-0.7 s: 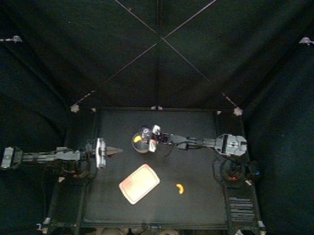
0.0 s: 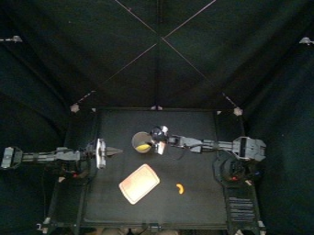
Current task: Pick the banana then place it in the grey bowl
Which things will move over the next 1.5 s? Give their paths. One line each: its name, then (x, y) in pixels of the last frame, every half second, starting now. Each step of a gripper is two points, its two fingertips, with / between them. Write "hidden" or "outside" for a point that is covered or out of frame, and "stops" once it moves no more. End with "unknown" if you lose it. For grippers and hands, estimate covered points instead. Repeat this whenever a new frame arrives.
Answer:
right gripper: (145, 143)/(148, 133) (164, 151)/(166, 143) (170, 153)/(171, 145) (170, 154)/(170, 146)

